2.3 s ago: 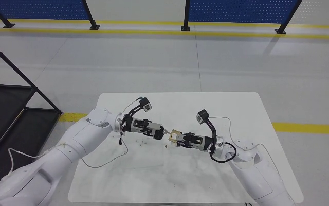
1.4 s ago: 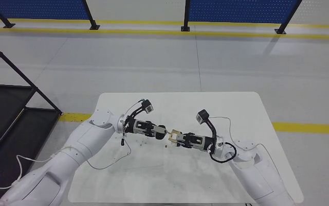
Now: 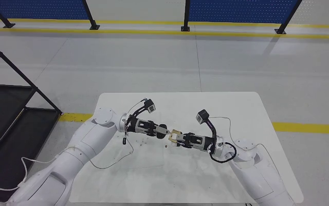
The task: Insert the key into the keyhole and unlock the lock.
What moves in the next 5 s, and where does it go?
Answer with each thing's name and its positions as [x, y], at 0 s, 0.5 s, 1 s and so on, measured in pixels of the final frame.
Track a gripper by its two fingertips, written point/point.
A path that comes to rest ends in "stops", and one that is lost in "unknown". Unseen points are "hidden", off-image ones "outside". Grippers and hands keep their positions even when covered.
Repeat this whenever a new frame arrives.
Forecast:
robot's left gripper: [168, 132]/[168, 132] [170, 134]/[170, 134] [171, 134]/[171, 134] [171, 136]/[171, 136] [171, 137]/[171, 137] [168, 138]/[168, 138] [166, 134]/[165, 140] [168, 133]/[168, 134] [170, 130]/[169, 136] stops

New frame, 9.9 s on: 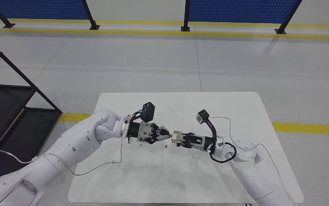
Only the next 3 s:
brass padlock: [178, 138] [178, 138] [178, 138] [178, 138] [179, 138] [181, 141] [183, 147]
small silver key: [171, 136] [171, 136] [171, 136] [171, 136] [172, 137] [174, 141] [179, 147]
robot's left gripper: [170, 136]/[170, 136] [168, 136]/[168, 137] [164, 137]/[164, 137] [150, 122]/[147, 149] [142, 121]/[137, 151] stops
robot's right gripper: [171, 137]/[171, 137] [171, 137]/[171, 137] [171, 137]/[171, 137] [171, 137]/[171, 137] [171, 137]/[171, 137] [176, 143]/[177, 143] [180, 148]/[180, 148]

